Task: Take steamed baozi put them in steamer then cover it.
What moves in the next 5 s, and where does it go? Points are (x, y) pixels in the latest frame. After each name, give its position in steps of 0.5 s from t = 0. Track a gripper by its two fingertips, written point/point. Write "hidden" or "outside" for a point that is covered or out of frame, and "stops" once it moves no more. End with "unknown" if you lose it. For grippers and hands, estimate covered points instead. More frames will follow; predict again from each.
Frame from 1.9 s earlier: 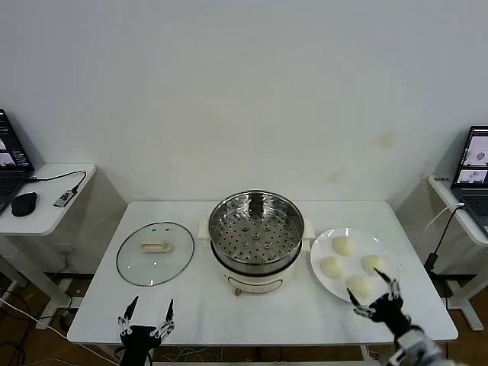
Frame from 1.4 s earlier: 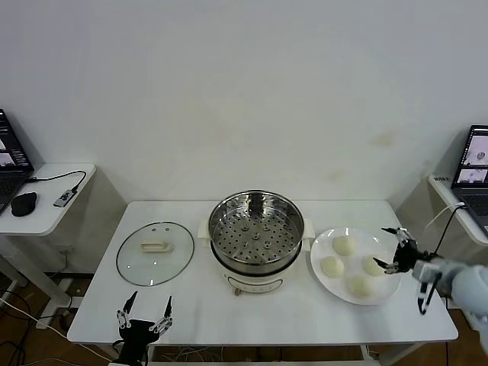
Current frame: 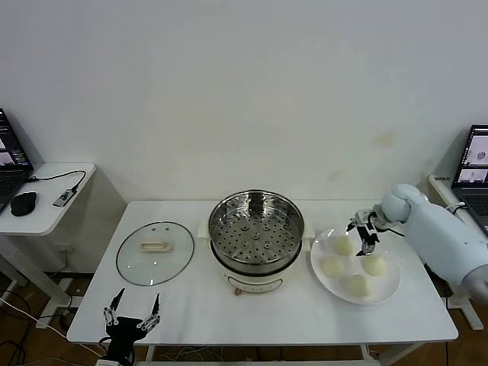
white baozi: (344, 246) (344, 246) (345, 244) (347, 232) (331, 199) (288, 201) (260, 206) (253, 213) stops
robot's left gripper: (124, 290)/(159, 296) (123, 289)/(157, 295) (123, 289)/(157, 295) (124, 288)/(158, 293) (126, 286)/(160, 292) (119, 284)/(154, 289) (115, 284)/(151, 289) (116, 284)/(151, 289) (116, 283)/(151, 288) (117, 278)/(152, 284) (118, 278)/(153, 284)
robot's right gripper: (349, 234)/(357, 258) (345, 238)/(351, 257) (348, 240)/(353, 254) (351, 223)/(357, 238) (326, 180)/(333, 197) (272, 189)/(284, 203) (253, 205)/(268, 215) (248, 210)/(264, 217) (243, 201)/(267, 213) (288, 181)/(307, 204) (348, 216)/(359, 245)

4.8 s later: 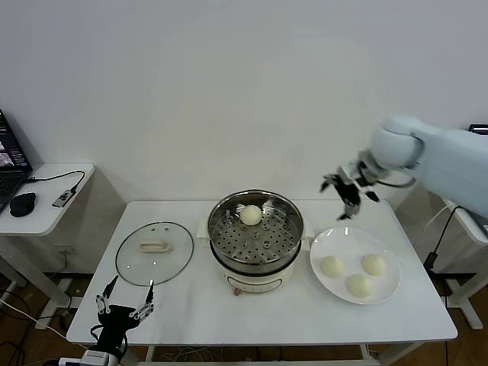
white baozi: (332, 266) (332, 266) (332, 266) (331, 266) (330, 261) (329, 237) (327, 212) (280, 207) (243, 222) (231, 230) (230, 233)
robot's left gripper: (118, 278)/(153, 284) (116, 278)/(151, 284) (112, 280)/(147, 286) (112, 279)/(147, 284) (112, 279)/(147, 284) (110, 277)/(146, 283) (113, 273)/(149, 279) (111, 272)/(147, 278) stops
robot's right gripper: (335, 202)/(348, 229) (354, 237)/(364, 265) (346, 249)/(354, 275) (333, 254)/(341, 279) (331, 258)/(337, 278) (342, 245)/(347, 264) (331, 202)/(336, 222) (273, 200)/(275, 221) (243, 216)/(243, 236) (233, 224)/(233, 244) (240, 213)/(242, 239)

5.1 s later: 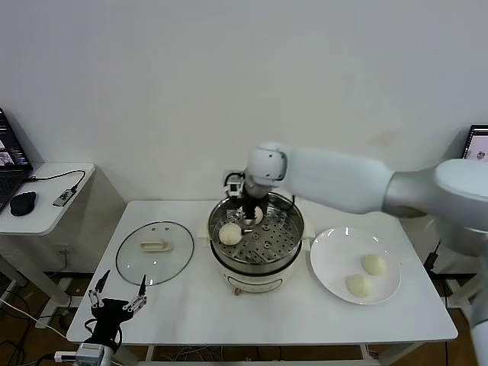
white baozi: (359, 286) (359, 286) (359, 286) (359, 286) (360, 286) (361, 282) (364, 261) (337, 239) (290, 224) (264, 230) (256, 245)
robot's left gripper: (110, 272)/(145, 277) (116, 272)/(151, 278) (120, 276)/(155, 282) (116, 277)/(151, 283) (114, 277)/(150, 283) (114, 277)/(150, 282) (114, 275)/(150, 281) (116, 272)/(152, 278) (112, 271)/(148, 277) (107, 272)/(144, 277) (105, 273)/(142, 278)
robot's right gripper: (246, 208)/(249, 235) (306, 206)/(315, 234) (358, 239)/(368, 268) (368, 268)/(378, 296) (364, 276)/(372, 302) (361, 277)/(366, 296) (365, 259)/(370, 277) (349, 205)/(353, 225) (283, 201)/(292, 221) (255, 230)/(271, 244) (249, 245)/(268, 253)

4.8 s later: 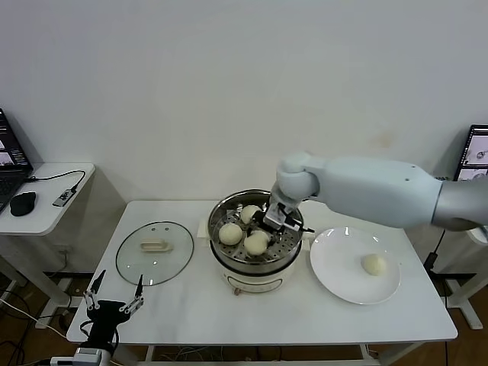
white baozi: (374, 265) (374, 265) (374, 265) (374, 265) (374, 265) (374, 265) (374, 265) (374, 265) (371, 254) (366, 235) (343, 219)
robot's left gripper: (105, 272)/(142, 277) (105, 272)/(142, 277) (106, 272)/(143, 277) (106, 268)/(143, 274) (114, 265)/(149, 272) (119, 266)/(155, 274) (116, 268)/(151, 275) (114, 269)/(150, 276) (114, 269)/(149, 276) (109, 268)/(145, 274) (112, 266)/(147, 272)
robot's right gripper: (251, 240)/(269, 250) (249, 248)/(269, 255) (249, 240)/(277, 250) (267, 207)/(292, 225) (332, 199)/(345, 227) (382, 229)/(390, 257) (389, 246)/(394, 272) (378, 253)/(382, 278) (375, 256)/(378, 275) (376, 244)/(379, 262) (350, 200)/(352, 220)

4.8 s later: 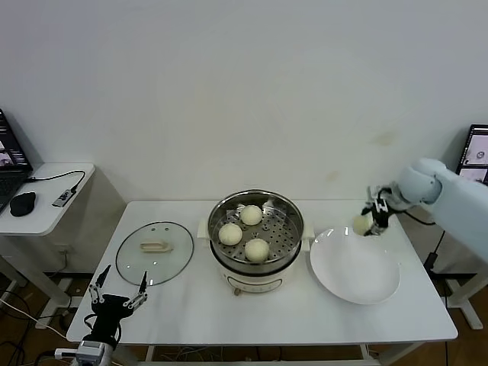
white baozi: (363, 224) (313, 210) (287, 211) (282, 224) (278, 229) stops
robot's left gripper: (110, 267)/(146, 274) (113, 265)/(148, 271) (109, 264)/(145, 269) (109, 263)/(145, 269) (109, 264)/(146, 269) (108, 263)/(144, 269) (109, 264)/(145, 270) (112, 266)/(148, 272) (114, 266)/(150, 270) (107, 263)/(141, 272) (128, 253)/(144, 270)
robot's right gripper: (365, 218)/(367, 237) (316, 193)/(317, 214) (284, 205)/(284, 225) (287, 218)/(286, 237) (283, 222)/(282, 241) (281, 214)/(279, 238) (284, 200)/(281, 226) (293, 191)/(282, 218) (308, 181)/(285, 203) (393, 223)/(359, 231) (448, 267)/(408, 265)

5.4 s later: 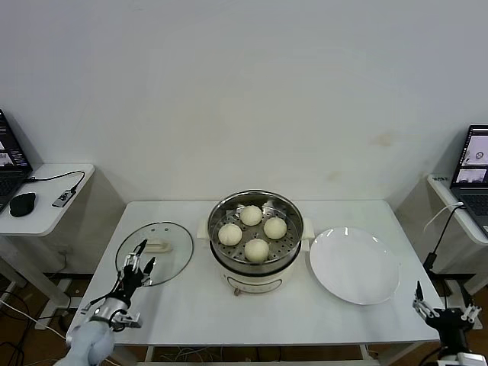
glass lid with cream handle: (155, 254) (155, 254) (155, 253) (154, 252) (153, 251) (144, 249) (133, 244) (133, 238) (178, 231) (219, 224) (237, 223)
robot's left gripper: (146, 243)/(155, 260) (149, 229)/(154, 246) (152, 223)/(156, 241) (153, 219)/(157, 236) (154, 223)/(156, 233) (150, 228)/(151, 230) (129, 223)/(129, 225) (123, 211)/(124, 213) (168, 203)/(169, 205) (214, 196)/(214, 198) (242, 195)/(242, 197)
robot's right gripper: (466, 289)/(424, 284) (472, 299)/(430, 293) (469, 301)/(428, 295) (462, 302)/(422, 297) (457, 301)/(417, 297) (454, 300)/(414, 296) (442, 292)/(403, 292) (418, 283)/(382, 285) (407, 282)/(372, 284) (397, 281)/(363, 284) (392, 282)/(359, 285)

